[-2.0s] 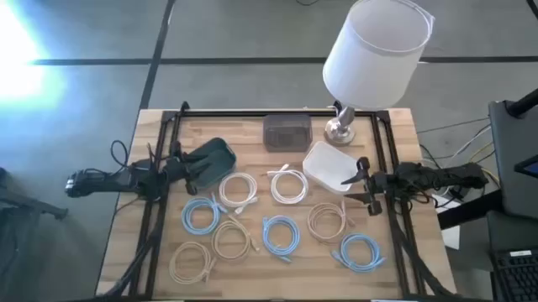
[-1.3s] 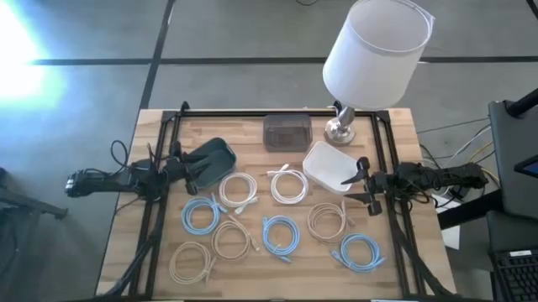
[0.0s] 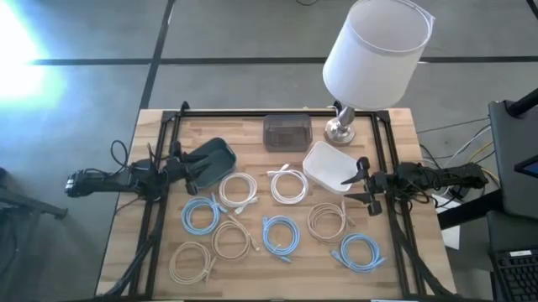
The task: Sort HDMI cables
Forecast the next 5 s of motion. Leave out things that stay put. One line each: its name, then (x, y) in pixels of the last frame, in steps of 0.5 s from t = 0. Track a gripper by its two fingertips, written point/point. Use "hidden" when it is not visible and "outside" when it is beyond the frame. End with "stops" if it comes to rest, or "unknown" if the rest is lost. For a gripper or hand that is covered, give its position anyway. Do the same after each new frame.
robot's left gripper: (208, 158)/(211, 164) (208, 158)/(211, 164) (208, 158)/(211, 164) (208, 158)/(211, 164) (208, 158)/(210, 164) (208, 158)/(211, 164) (208, 158)/(211, 164) (208, 157)/(210, 163) (208, 157)/(210, 163) (206, 153)/(207, 159) (213, 146)/(214, 153)

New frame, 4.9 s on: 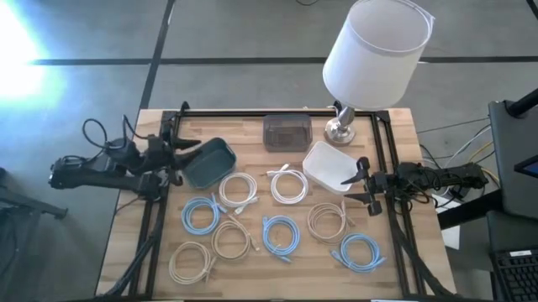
white coiled cable: (238, 191) (238, 191) (238, 191) (238, 191) (238, 191) (238, 191) (238, 191) (239, 191) (246, 189) (226, 165) (203, 151)
robot's left gripper: (209, 145)/(210, 152) (231, 166)/(231, 173) (240, 182)/(239, 189) (241, 182)/(240, 189) (241, 185)/(240, 192) (245, 192)/(243, 200) (245, 196)/(244, 205) (243, 198)/(243, 207) (245, 204)/(245, 204) (236, 176)/(236, 177) (208, 161)/(209, 162)
robot's right gripper: (344, 195)/(341, 185) (344, 195)/(341, 185) (344, 195)/(341, 185) (344, 195)/(341, 185) (344, 194)/(341, 185) (357, 170)/(357, 159) (322, 179)/(322, 168) (296, 193)/(298, 183) (288, 195)/(290, 186) stops

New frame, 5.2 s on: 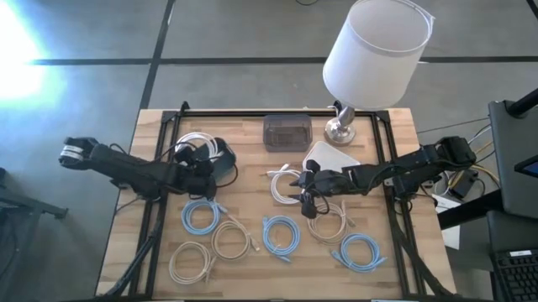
white coiled cable: (288, 185) (288, 185) (288, 185) (288, 185) (288, 185) (285, 186) (281, 186) (277, 187) (271, 187) (265, 187) (260, 186)
robot's left gripper: (207, 163)/(208, 163) (208, 165)/(208, 166) (210, 161)/(214, 167) (223, 154)/(227, 161) (225, 155)/(229, 162) (227, 158)/(230, 165) (227, 158)/(231, 165) (231, 168)/(234, 175) (250, 191)/(248, 199) (255, 194)/(253, 202) (256, 193)/(254, 199)
robot's right gripper: (288, 195)/(290, 186) (288, 195)/(290, 186) (288, 195)/(289, 186) (284, 199)/(285, 190) (275, 205)/(277, 197) (278, 205)/(281, 196) (278, 204)/(281, 196) (276, 202)/(277, 202) (267, 204)/(267, 203) (263, 204)/(264, 203) (259, 206)/(259, 204)

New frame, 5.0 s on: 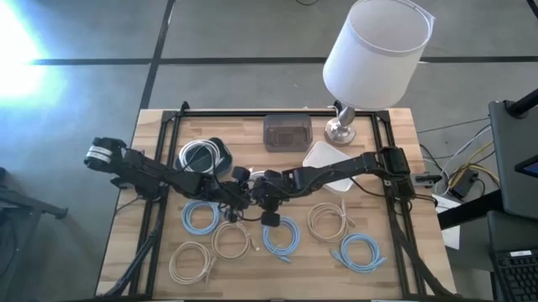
white coiled cable: (260, 186) (255, 185) (251, 183) (244, 180) (229, 172) (214, 164) (203, 157) (205, 159) stops
robot's left gripper: (256, 193)/(254, 199) (254, 196)/(254, 196) (251, 194)/(251, 194) (246, 188)/(246, 189) (225, 166)/(225, 167) (209, 165)/(209, 165) (212, 169)/(213, 173) (226, 169)/(228, 177) stops
robot's right gripper: (259, 206)/(259, 204) (259, 203)/(259, 199) (263, 198)/(264, 190) (272, 192)/(274, 185) (275, 192)/(276, 185) (274, 192)/(275, 186) (274, 192)/(275, 186) (275, 194)/(276, 189) (285, 215)/(285, 209) (284, 220)/(286, 212) (283, 223)/(285, 216)

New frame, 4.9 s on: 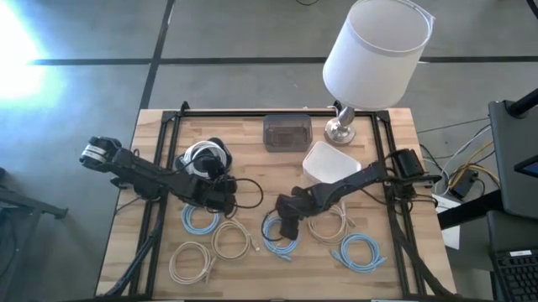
blue coiled cable: (281, 237) (279, 235) (283, 187) (286, 139) (288, 120) stops
blue coiled cable: (201, 216) (201, 216) (201, 216) (201, 216) (201, 216) (201, 216) (201, 216) (201, 215) (203, 213) (208, 213) (217, 210)
robot's left gripper: (229, 171)/(230, 179) (227, 171)/(229, 179) (231, 172)/(232, 180) (232, 172)/(233, 180) (232, 172)/(233, 180) (233, 173)/(233, 180) (235, 182)/(235, 190) (212, 208)/(210, 216) (213, 201)/(211, 209) (224, 201)/(221, 208) (227, 200)/(223, 207)
robot's right gripper: (283, 223)/(285, 215) (279, 219)/(279, 218) (271, 158)/(272, 158) (293, 113)/(293, 113) (294, 106)/(294, 105) (293, 110)/(294, 107) (296, 116)/(299, 111) (295, 134)/(297, 128) (284, 160)/(286, 154) (282, 163)/(283, 157) (280, 163)/(282, 157)

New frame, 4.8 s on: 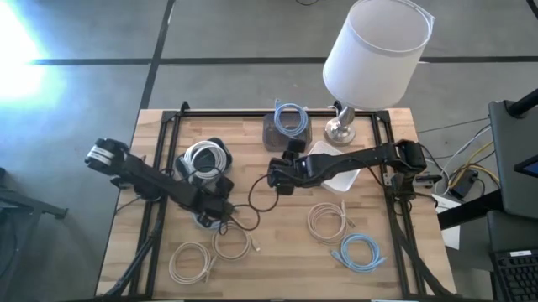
blue coiled cable: (211, 212) (225, 206) (246, 192) (270, 153) (288, 123) (285, 127) stops
robot's left gripper: (229, 198)/(225, 205) (228, 202)/(228, 203) (248, 174)/(248, 175) (271, 129)/(272, 130) (280, 109)/(281, 110) (277, 112)/(280, 116) (276, 112)/(279, 117) (271, 118)/(274, 124) (278, 125)/(280, 131) (276, 154)/(277, 159) (270, 158)/(271, 163)
robot's right gripper: (281, 163)/(282, 157) (280, 163)/(282, 157) (293, 165)/(296, 159) (311, 178)/(314, 174) (320, 174)/(322, 171) (319, 176)/(321, 173) (316, 189)/(318, 186) (309, 199)/(311, 197) (327, 233)/(329, 228) (359, 235)/(363, 228) (365, 239)/(369, 233)

